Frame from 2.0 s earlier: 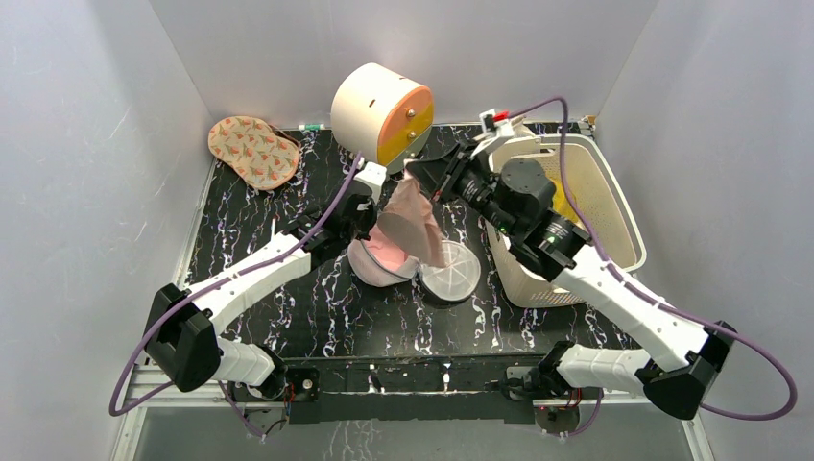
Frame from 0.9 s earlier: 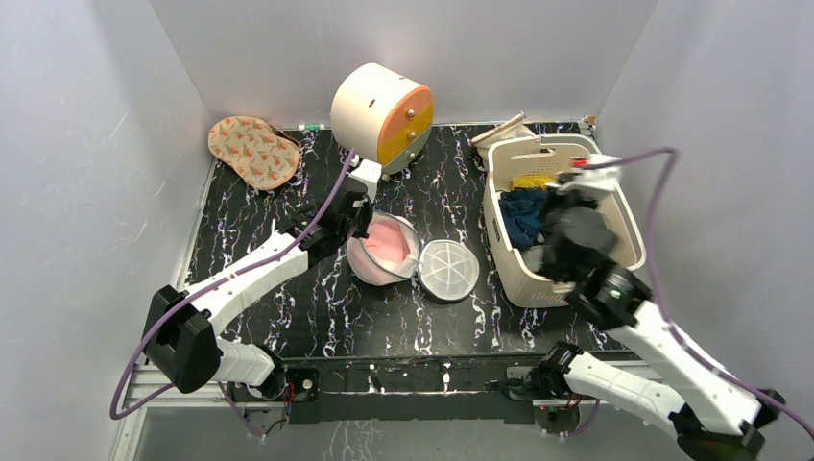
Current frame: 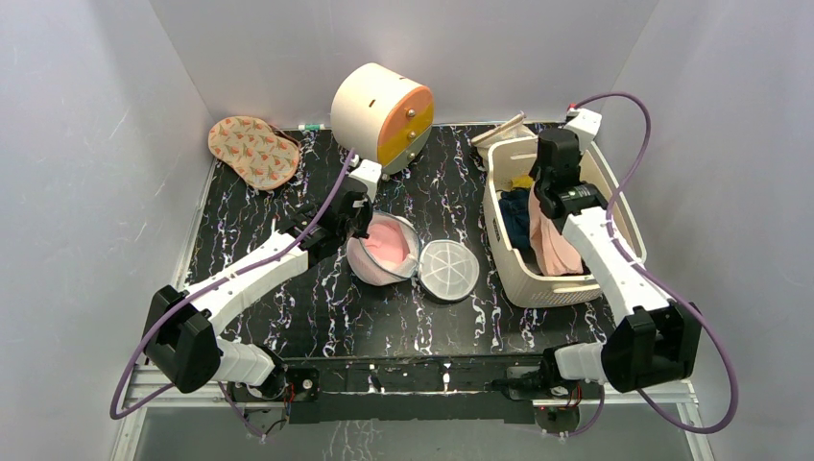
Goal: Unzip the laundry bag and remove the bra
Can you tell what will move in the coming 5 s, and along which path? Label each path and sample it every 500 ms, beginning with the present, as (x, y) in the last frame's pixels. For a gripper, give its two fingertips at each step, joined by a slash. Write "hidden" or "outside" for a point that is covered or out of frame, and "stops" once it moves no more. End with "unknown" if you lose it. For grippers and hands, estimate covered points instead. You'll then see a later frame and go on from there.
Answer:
robot's right gripper: (548, 160)/(548, 160) (529, 148)/(553, 156) (458, 171)/(476, 169) (385, 249)/(392, 247) (370, 259)/(374, 257) (360, 270)/(364, 266) (364, 266)/(364, 266) (376, 249)/(376, 249) (373, 257)/(377, 255) (359, 269)/(375, 260) (371, 260)/(373, 259)

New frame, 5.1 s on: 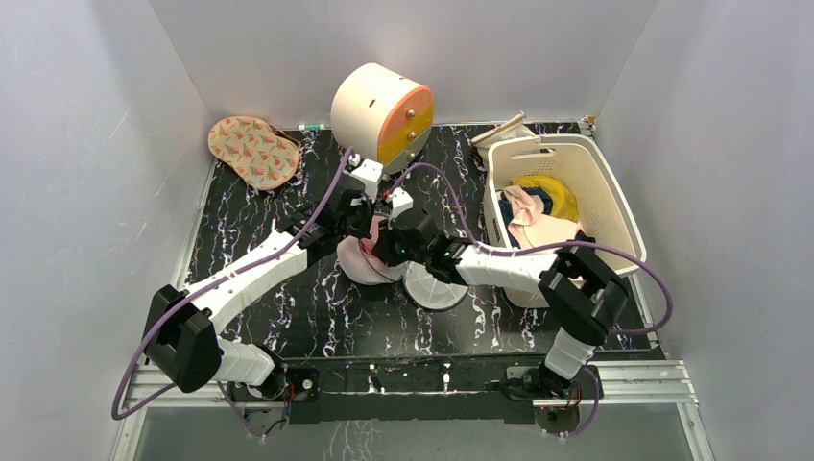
white mesh laundry bag: (401, 264) (411, 262) (415, 249) (414, 251) (413, 255) (422, 257) (425, 264) stops
pink bra: (375, 247) (384, 242) (392, 229) (393, 239) (393, 246) (400, 242) (408, 231) (422, 212) (497, 222) (495, 194) (557, 150)
robot's left gripper: (370, 218)/(370, 218) (370, 217)/(370, 217) (373, 217)/(373, 217) (386, 226)/(386, 226) (387, 232)/(387, 232) (386, 232)/(386, 232) (389, 233)/(389, 233) (384, 231)/(384, 231) stops
robot's right gripper: (374, 250)/(374, 250) (389, 246)/(389, 246) (402, 234)/(402, 234) (397, 230)/(401, 229) (398, 232)/(400, 231) (403, 221)/(403, 221) (413, 204)/(413, 204) (433, 180)/(433, 180) (511, 162)/(511, 162) (540, 118)/(540, 118) (576, 104)/(576, 104)

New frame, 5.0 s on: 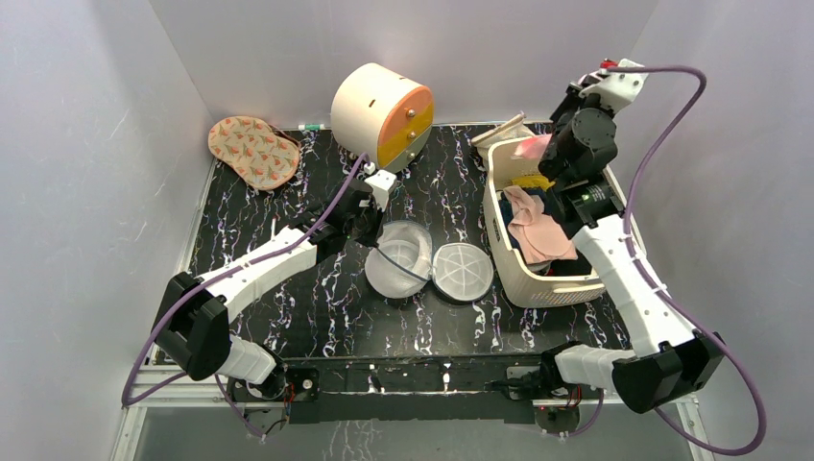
white mesh laundry bag: (427, 264) (425, 263) (423, 262) (420, 260) (411, 258) (400, 254) stops
pink bra: (555, 150) (565, 173) (561, 197) (556, 217) stops
robot's left gripper: (382, 230)/(382, 230) (382, 230)/(382, 230) (381, 229)/(381, 229) (377, 227)/(377, 227) (372, 226)/(372, 226) (354, 219)/(355, 219) (351, 205)/(381, 221) (426, 259)/(438, 277) (452, 272)/(460, 283) (450, 273)/(459, 284) (453, 283)/(453, 283)
robot's right gripper: (585, 84)/(585, 84) (556, 194)/(556, 194) (590, 204)/(590, 204) (605, 215)/(617, 238) (556, 168)/(585, 187) (497, 183)/(527, 188) (496, 184)/(528, 188) (499, 184)/(532, 187) (503, 184)/(537, 187) stops

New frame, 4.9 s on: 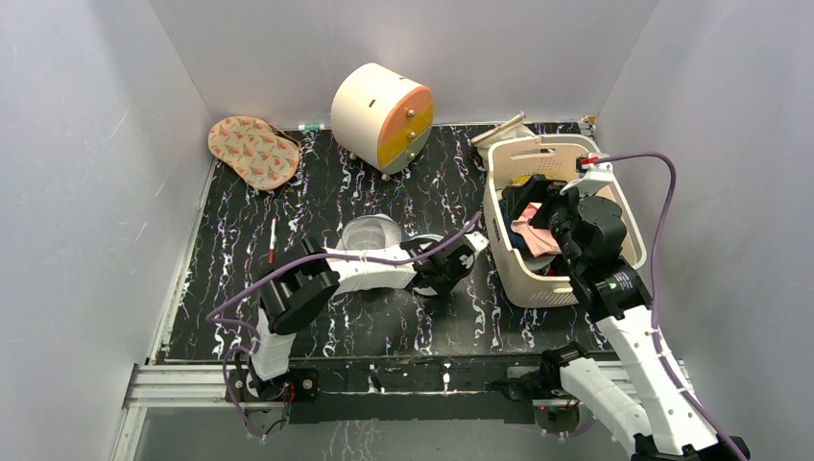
white mesh laundry bag: (397, 255) (388, 253) (382, 250) (372, 247) (361, 250) (359, 254) (359, 255) (359, 257) (364, 263) stops
robot's left gripper: (450, 286)/(450, 286) (442, 257)/(442, 257) (393, 244)/(393, 244) (358, 237)/(358, 237) (339, 249)/(339, 249) (325, 255)/(330, 248) (320, 227)/(348, 219) (344, 243)/(359, 245) (355, 263)/(356, 263) (337, 255)/(361, 245) (291, 230)/(324, 217)
robot's right gripper: (508, 187)/(543, 189) (507, 190)/(541, 192) (503, 191)/(537, 193) (499, 194)/(532, 195) (494, 197)/(526, 198) stops

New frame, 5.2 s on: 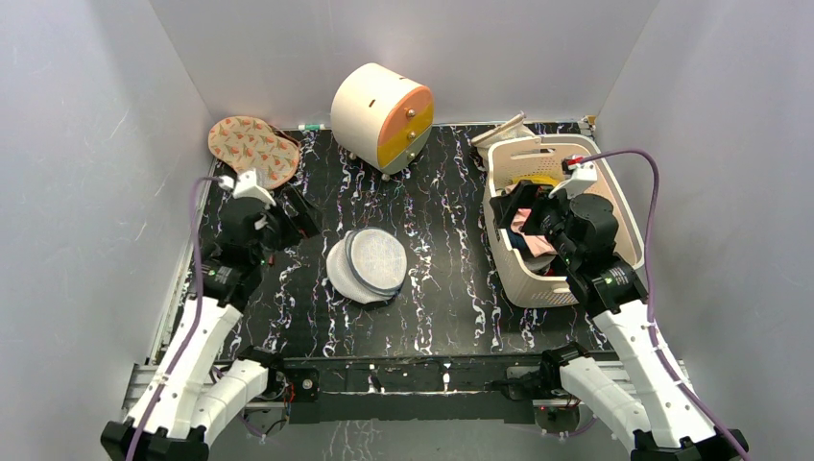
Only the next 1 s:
robot's left gripper: (289, 224)/(321, 212) (234, 144)/(278, 146) (249, 149)/(295, 164)
robot's right gripper: (492, 199)/(528, 199) (502, 191)/(539, 183) (513, 182)/(554, 174)

